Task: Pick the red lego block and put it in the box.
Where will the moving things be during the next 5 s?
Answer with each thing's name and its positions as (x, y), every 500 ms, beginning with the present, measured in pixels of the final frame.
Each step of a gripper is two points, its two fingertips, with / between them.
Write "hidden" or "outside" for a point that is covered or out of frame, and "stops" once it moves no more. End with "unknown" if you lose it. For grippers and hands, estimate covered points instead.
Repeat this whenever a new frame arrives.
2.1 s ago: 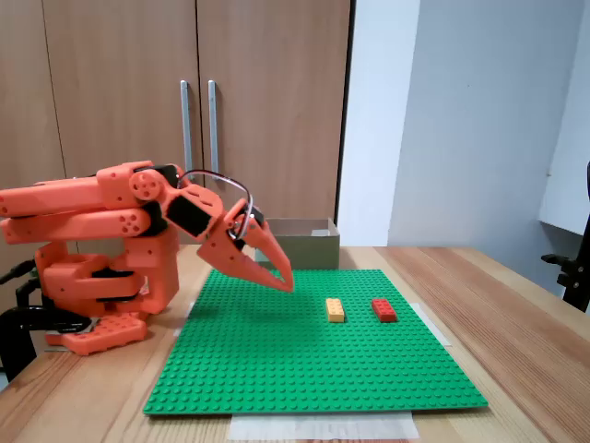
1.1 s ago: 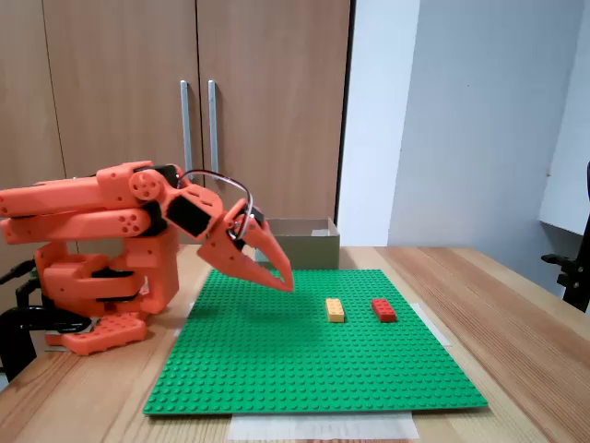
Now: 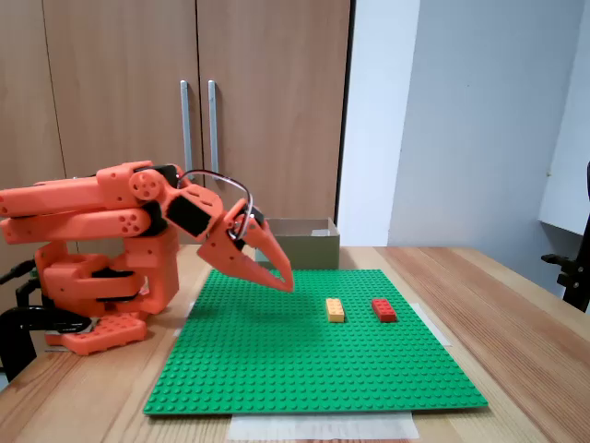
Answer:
gripper: (287, 303)/(287, 303) (287, 303)/(287, 303) (287, 304)/(287, 304) (284, 296)/(284, 296) (292, 271)/(292, 271) (309, 253)/(314, 251) (333, 247)/(343, 243) (352, 256)/(371, 248) (359, 265)/(386, 257) (372, 274)/(396, 266) (368, 285)/(390, 280)

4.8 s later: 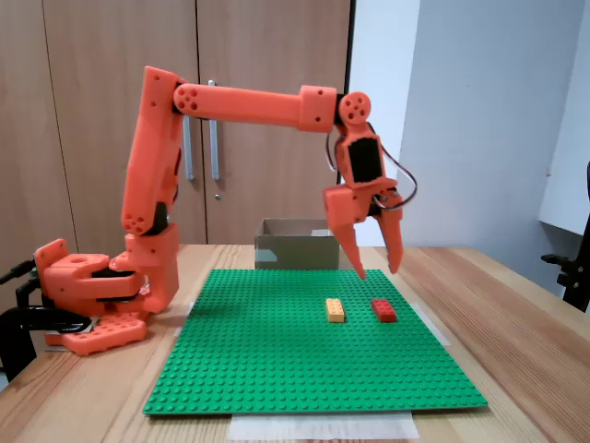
red lego block: (383, 310) (383, 310) (383, 310) (383, 310) (383, 310) (381, 310) (378, 309) (379, 289) (381, 265) (366, 217) (337, 192)
gripper: (368, 280)/(391, 274) (372, 292)/(394, 288) (373, 302)/(395, 298) (372, 312)/(396, 309) (371, 314)/(394, 310) (375, 313)/(390, 311) (375, 313)/(386, 311) (376, 309)/(386, 307) (378, 274)/(389, 271) (367, 226)/(377, 221) (337, 196)/(345, 191)

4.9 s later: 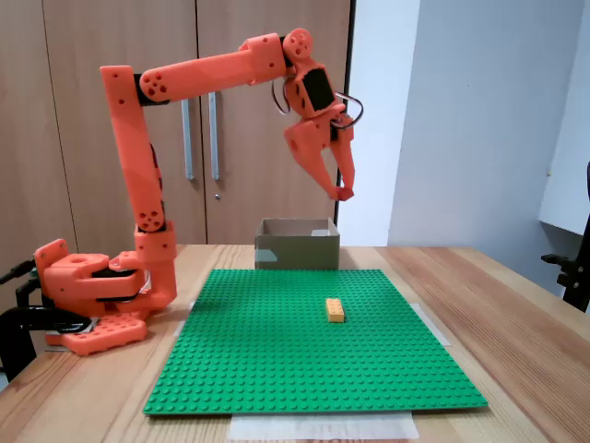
red lego block: (343, 194) (313, 184) (300, 190) (296, 202) (299, 219) hidden hidden hidden hidden hidden hidden
gripper: (342, 200)/(350, 195) (313, 189)/(320, 184) (289, 191)/(295, 187) (291, 201)/(297, 198) (294, 221)/(299, 218) (295, 236)/(300, 233) (293, 248)/(298, 246) (293, 253)/(298, 250) (291, 254)/(300, 249) (305, 216)/(307, 214) (313, 188)/(313, 188)

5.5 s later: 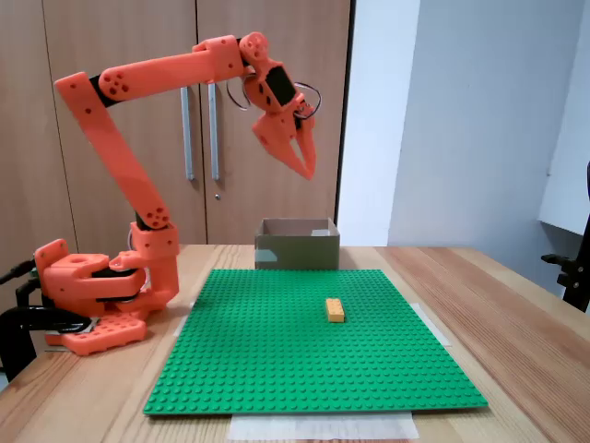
gripper: (313, 179)/(313, 179) (315, 188)/(315, 188) (309, 216)/(309, 216) (284, 259)/(284, 259) (278, 284)/(278, 284) (275, 298)/(275, 298) stops

